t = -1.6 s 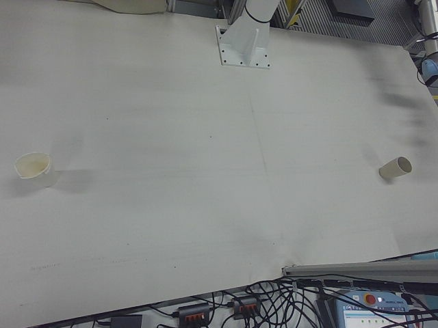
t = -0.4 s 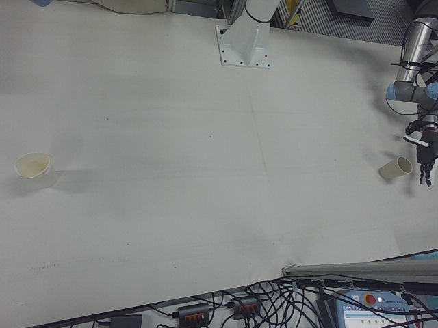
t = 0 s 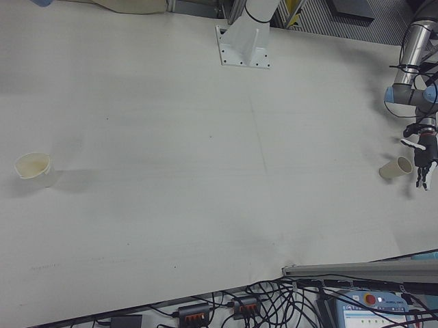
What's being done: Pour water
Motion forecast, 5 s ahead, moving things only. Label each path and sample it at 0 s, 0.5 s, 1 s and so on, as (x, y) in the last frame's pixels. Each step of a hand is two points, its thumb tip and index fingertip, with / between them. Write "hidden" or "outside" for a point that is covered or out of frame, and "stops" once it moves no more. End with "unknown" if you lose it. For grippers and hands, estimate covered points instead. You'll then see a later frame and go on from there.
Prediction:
narrow beige cup: (396, 168) (396, 168) (396, 168) (396, 168) (397, 167) (399, 166) (395, 167) (389, 168) (382, 169) stops
right robot hand: (401, 141)/(426, 186) (394, 145)/(416, 183) (386, 150)/(405, 179) (380, 154)/(395, 176) (381, 155)/(397, 172) (383, 155)/(399, 172) (380, 157)/(396, 172) (374, 160)/(389, 173) (369, 163)/(382, 174) stops

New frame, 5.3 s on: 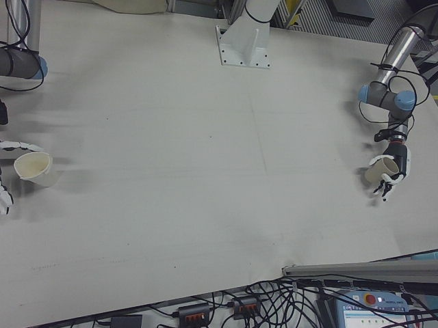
wide cream paper cup: (36, 169) (45, 169) (54, 169) (61, 168) (65, 162) (69, 156) (112, 137) (210, 97) (239, 106) (254, 124) (219, 125)
narrow beige cup: (381, 170) (382, 170) (382, 170) (374, 168) (347, 163) (321, 158) (296, 154) (273, 150) (268, 148) (265, 145) (276, 141)
left robot hand: (43, 150)/(12, 203) (52, 152)/(35, 196) (60, 154)/(59, 189) (70, 155)/(78, 185) (80, 153)/(88, 186) (90, 151)/(98, 187) (131, 135)/(144, 169) (220, 95)/(242, 123) (250, 102)/(265, 127) (270, 117)/(273, 140) (235, 123)/(234, 150)
right robot hand: (370, 164)/(382, 175) (370, 164)/(383, 175) (371, 163)/(383, 174) (363, 162)/(375, 173) (336, 156)/(345, 168) (309, 150)/(316, 163) (283, 145)/(289, 158) (261, 141)/(265, 155) (257, 139)/(261, 156) (256, 136)/(260, 159) (267, 132)/(272, 153)

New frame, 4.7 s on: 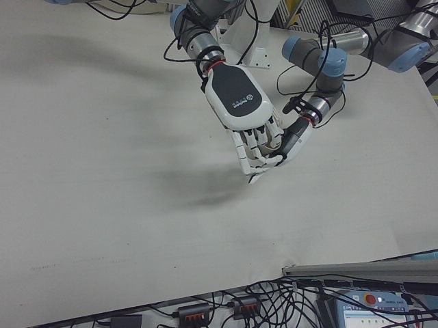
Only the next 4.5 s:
wide cream paper cup: (260, 132) (191, 120) (122, 108) (55, 114) (1, 119) hidden hidden hidden hidden (1, 175)
narrow beige cup: (264, 144) (284, 139) (304, 134) (334, 147) (363, 159) (384, 165) (388, 164) (390, 162) (392, 160) (394, 159)
left robot hand: (278, 124)/(276, 146) (206, 123)/(205, 153) (134, 123)/(135, 160) (71, 121)/(67, 153) (21, 120)/(12, 147) outside outside outside outside outside
right robot hand: (256, 135)/(260, 160) (274, 130)/(279, 148) (292, 124)/(299, 136) (322, 139)/(331, 150) (351, 152)/(361, 163) (373, 159)/(384, 170) (376, 157)/(388, 170) (380, 151)/(393, 174) (383, 145)/(398, 178) (385, 141)/(402, 181)

